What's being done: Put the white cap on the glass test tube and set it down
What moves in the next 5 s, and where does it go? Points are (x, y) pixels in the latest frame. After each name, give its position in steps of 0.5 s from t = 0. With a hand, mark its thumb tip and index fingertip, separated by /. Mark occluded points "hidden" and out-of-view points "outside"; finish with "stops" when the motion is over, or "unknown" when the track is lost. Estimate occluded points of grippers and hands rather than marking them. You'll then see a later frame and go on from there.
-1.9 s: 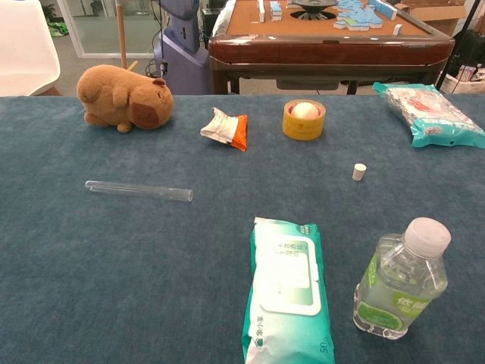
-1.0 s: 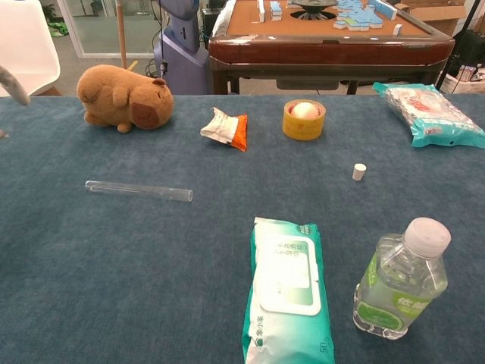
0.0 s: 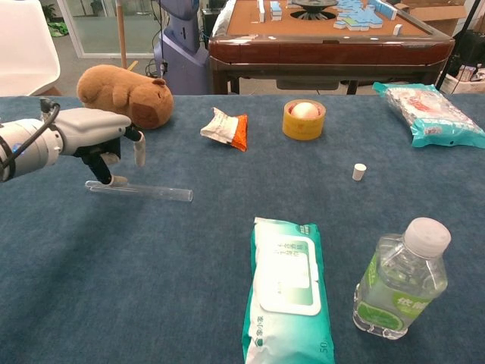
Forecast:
glass test tube: (139, 191) (139, 191) (139, 191) (140, 193) (138, 189) (137, 180) (136, 171) (132, 173) (130, 177) (124, 180) (125, 183)
left robot hand: (125, 180)/(140, 164) (136, 194)/(149, 179) (143, 199)/(153, 185) (145, 201)/(153, 188) (144, 197)/(151, 185) (141, 188)/(148, 173) (140, 180)/(147, 163) (135, 182)/(143, 166) (134, 187)/(141, 171) (128, 189)/(136, 173) (129, 191)/(136, 176)
right robot hand: outside outside outside outside outside outside (471, 126)/(471, 111) (420, 146)/(420, 134) (380, 160)/(379, 147) (363, 169)/(362, 158) (362, 172)/(360, 163)

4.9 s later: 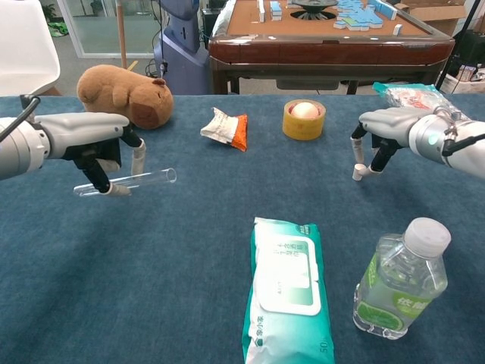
glass test tube: (125, 183) (125, 184) (123, 185) (122, 184) (125, 174) (145, 157) (178, 142) (195, 136) (199, 136) (198, 139) (198, 143)
small white cap: (359, 172) (359, 172) (359, 172) (359, 170) (347, 143) (310, 83) (266, 67) (247, 73) (241, 77) (239, 85) (239, 93)
left robot hand: (129, 191)/(136, 176) (128, 193)/(136, 177) (127, 194)/(135, 178) (125, 192)/(133, 176) (129, 183)/(136, 166) (149, 165)/(155, 149) (182, 149)/(186, 133) (199, 142)/(203, 127) (203, 143)/(206, 129) (202, 145)/(206, 131) (202, 148)/(207, 133)
right robot hand: (362, 172)/(360, 162) (361, 174)/(359, 164) (360, 174)/(357, 165) (359, 171)/(357, 163) (348, 142)/(348, 133) (311, 79)/(311, 69) (267, 62)/(268, 51) (248, 69)/(249, 58) (242, 74)/(245, 63) (239, 82)/(243, 70) (238, 91)/(241, 79)

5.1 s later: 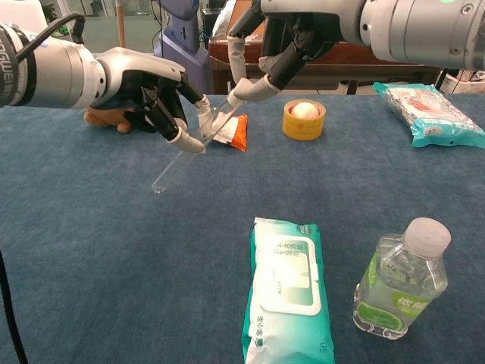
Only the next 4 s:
glass test tube: (198, 143) (196, 143) (185, 143) (158, 156) (150, 169) (151, 180) (150, 186) stops
small white cap: (239, 94) (242, 96) (237, 110) (213, 149) (201, 175) (200, 187) (201, 192) stops
left robot hand: (202, 149)/(207, 133) (202, 149)/(206, 134) (188, 150)/(194, 136) (163, 164)/(170, 151) (152, 177)/(159, 165) (153, 187)/(165, 168) (146, 173)/(164, 145) (30, 128)/(52, 89) outside
right robot hand: (237, 93)/(241, 81) (241, 95)/(226, 75) (248, 96)/(221, 51) (330, 50)/(309, 15) (383, 34)/(371, 0) (401, 39)/(393, 0) (438, 42)/(433, 0) outside outside

